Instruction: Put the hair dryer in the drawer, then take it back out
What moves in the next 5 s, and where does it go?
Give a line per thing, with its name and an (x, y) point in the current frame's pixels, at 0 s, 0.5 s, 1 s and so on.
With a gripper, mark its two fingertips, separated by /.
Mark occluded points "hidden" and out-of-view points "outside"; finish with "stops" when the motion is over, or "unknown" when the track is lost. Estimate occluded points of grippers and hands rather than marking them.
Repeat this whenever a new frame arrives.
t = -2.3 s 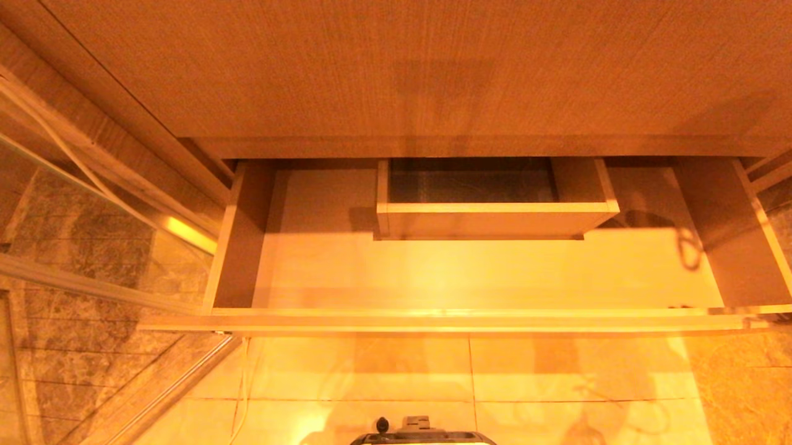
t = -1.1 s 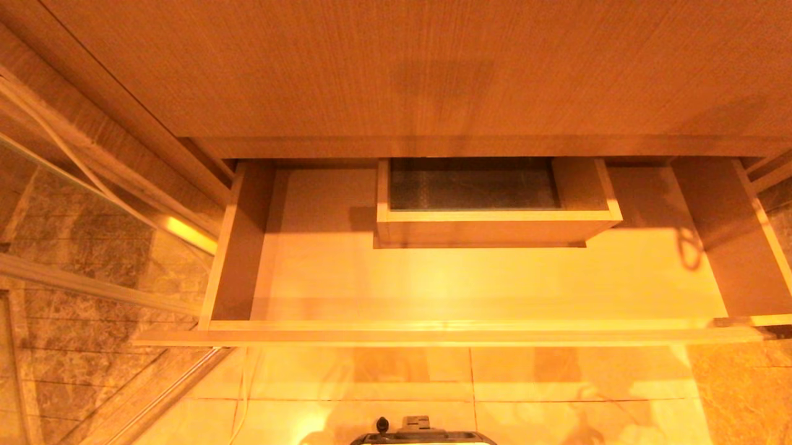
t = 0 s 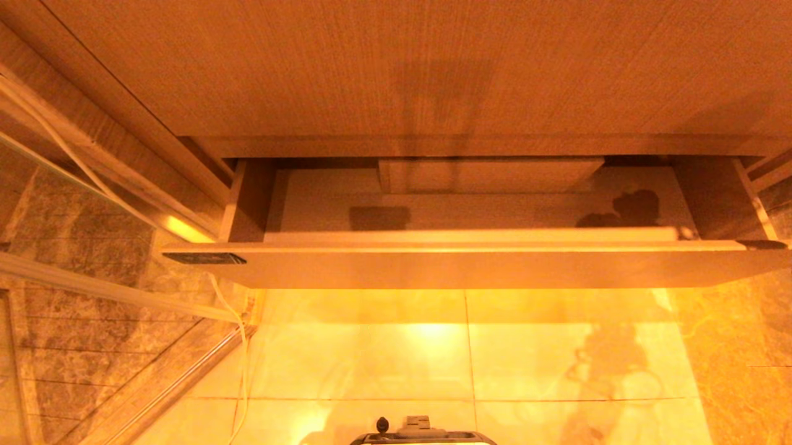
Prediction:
wooden drawer: (478, 215) (476, 191) (474, 179) stops
robot's right gripper: outside outside outside (766, 209)/(769, 209) (747, 179)/(749, 179) (740, 187)/(742, 187) (767, 262)/(770, 262) outside outside outside outside

